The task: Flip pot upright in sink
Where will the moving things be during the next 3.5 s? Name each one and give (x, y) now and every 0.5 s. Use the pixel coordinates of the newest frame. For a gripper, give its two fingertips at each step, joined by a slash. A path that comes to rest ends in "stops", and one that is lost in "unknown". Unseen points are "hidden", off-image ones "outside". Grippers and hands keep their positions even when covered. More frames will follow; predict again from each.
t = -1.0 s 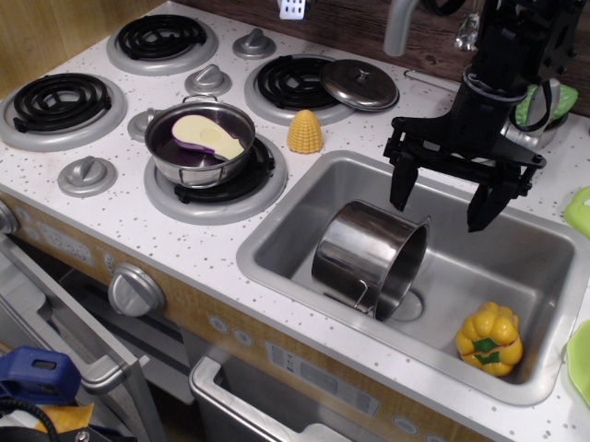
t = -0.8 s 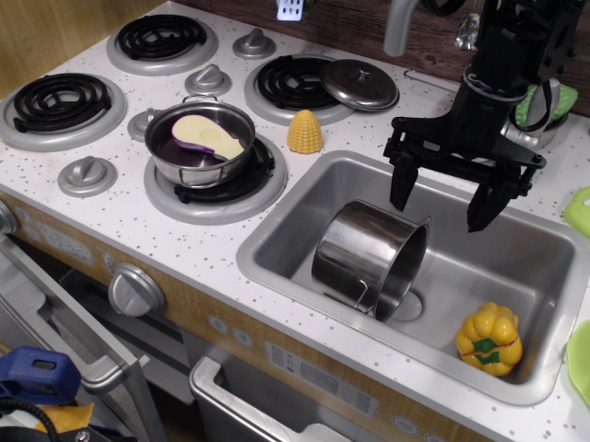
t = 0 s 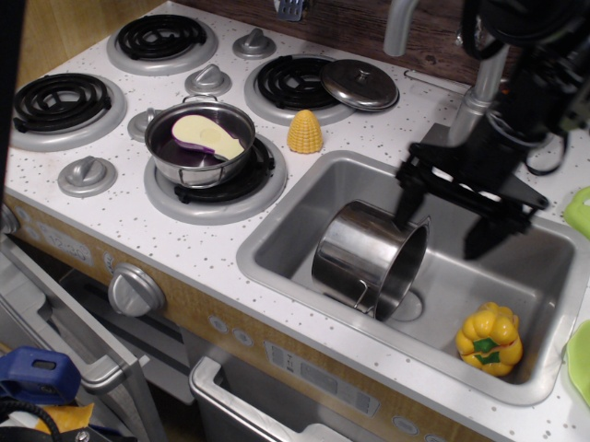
tall steel pot: (370, 260) (370, 260) (370, 260) (366, 259) (351, 250) (353, 245) (402, 267) (390, 262)
black robot gripper: (398, 227)/(466, 258) (389, 229)/(446, 266) (383, 223)/(434, 262) (369, 223)/(409, 254) (358, 217)/(377, 228) (346, 206)/(358, 212) (369, 227)/(380, 231) (348, 228)/(360, 231)

